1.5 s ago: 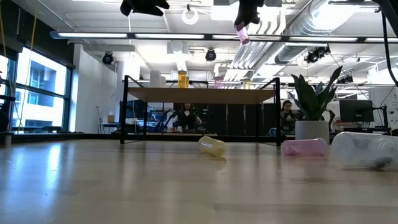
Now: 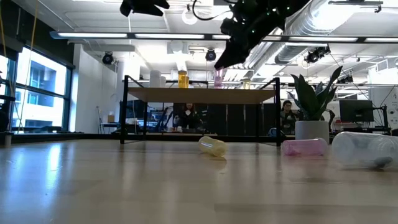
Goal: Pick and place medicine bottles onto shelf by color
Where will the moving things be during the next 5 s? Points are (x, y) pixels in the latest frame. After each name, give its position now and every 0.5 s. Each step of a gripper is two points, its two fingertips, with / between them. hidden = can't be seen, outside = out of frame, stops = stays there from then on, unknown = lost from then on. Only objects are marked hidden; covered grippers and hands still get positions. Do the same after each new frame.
robot's left gripper: (163, 14)/(169, 8) (162, 14)/(169, 8) (163, 14)/(169, 8) (162, 14)/(169, 8) (162, 14)/(169, 8) (162, 15)/(168, 9) (160, 20)/(165, 14) (154, 24)/(155, 13) (121, 32)/(118, 20) (72, 30)/(74, 14) (4, 7)/outside
robot's right gripper: (215, 68)/(216, 69) (215, 74)/(216, 75) (217, 78)/(219, 79) (217, 77)/(219, 78) (226, 71)/(228, 72) (242, 53)/(246, 59) (242, 41)/(249, 52) (234, 44)/(246, 56) (195, 24)/(207, 42) (195, 30)/(205, 46) (216, 52)/(222, 65)

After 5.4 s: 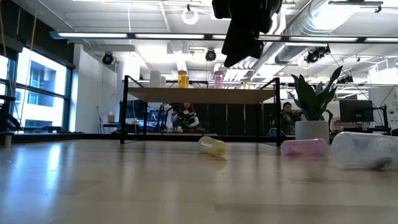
robot's left gripper: outside outside outside outside outside outside outside outside outside (71, 26)/(78, 19) (111, 15)/(114, 9)
robot's right gripper: (225, 56)/(227, 67) (226, 56)/(227, 67) (227, 57)/(228, 68) (229, 58)/(229, 68) (232, 60)/(232, 70) (235, 61)/(234, 71) (235, 62)/(235, 71) (237, 61)/(236, 71) (234, 51)/(234, 63) (208, 3)/(210, 21) outside

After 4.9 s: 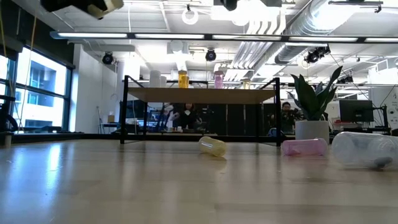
pale yellow bottle: (106, 6) hidden hidden hidden (205, 18) (206, 17) (208, 13) (208, 12) (208, 13) (208, 15) (222, 17)
robot's left gripper: (105, 19)/(109, 13) outside outside outside (205, 27)/(208, 23) (206, 29)/(209, 25) (209, 24)/(212, 19) (209, 23)/(212, 19) (209, 24)/(212, 19) (209, 25)/(212, 18) (202, 27)/(208, 19)
robot's right gripper: outside outside outside outside outside/(207, 3) outside/(207, 10) outside/(207, 12) outside/(208, 10) (208, 2)/(208, 9) (208, 5)/(209, 12) (219, 12)/(220, 17)

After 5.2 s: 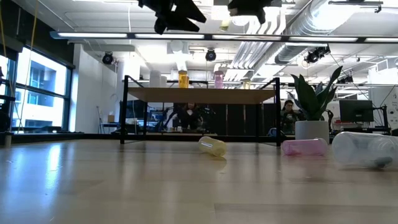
pale yellow bottle: (228, 17) (238, 39) (247, 61) (253, 75) (253, 78) (253, 80) stops
robot's left gripper: (199, 29)/(206, 21) (192, 30)/(199, 23) (190, 29)/(198, 23) (190, 29)/(198, 23) (189, 30)/(197, 23) (189, 30)/(197, 23) (189, 30)/(197, 23) (188, 28)/(195, 22) (170, 29)/(176, 21) (149, 33)/(151, 24) (112, 45)/(108, 36)
robot's right gripper: (228, 10)/(229, 15) (256, 25)/(259, 28) (254, 54)/(256, 57) (249, 69)/(250, 71) (250, 75)/(251, 77) (249, 75)/(251, 78) (247, 73)/(249, 77) (246, 64)/(248, 67) (249, 41)/(252, 47) (260, 19)/(264, 32) (241, 11)/(249, 28)

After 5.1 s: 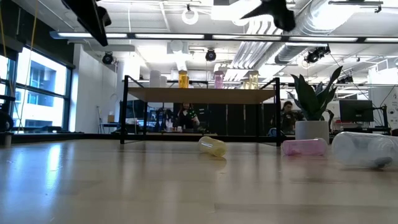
pale yellow bottle: (213, 147) (213, 147) (213, 147) (213, 147) (213, 147) (213, 147) (213, 147) (213, 147) (210, 138) (191, 85) (165, 9)
robot's left gripper: (107, 46)/(102, 37) (104, 47)/(98, 41) (104, 48)/(99, 41) (124, 41)/(125, 29) (117, 42)/(122, 27) (108, 46)/(112, 33) (97, 36)/(101, 24) (96, 32)/(99, 19) (96, 32)/(98, 19) (95, 20)/(95, 4) outside
robot's right gripper: (231, 0)/(238, 19) outside outside (235, 16)/(245, 30) (231, 30)/(242, 43) (209, 80)/(224, 91) (206, 123)/(225, 130) (207, 149)/(227, 153) (215, 151)/(222, 152) (187, 86)/(194, 92) outside/(167, 7)

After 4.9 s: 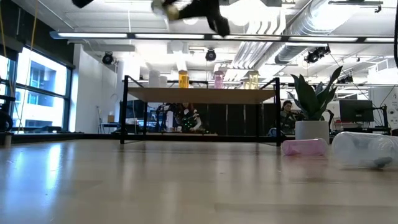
pale yellow bottle: (165, 9) hidden hidden hidden hidden hidden hidden hidden hidden hidden (163, 1)
robot's left gripper: outside outside outside outside outside outside outside outside outside (171, 1)/outside outside
robot's right gripper: (164, 9)/(168, 19) outside outside outside outside outside outside outside/(180, 7) outside outside outside

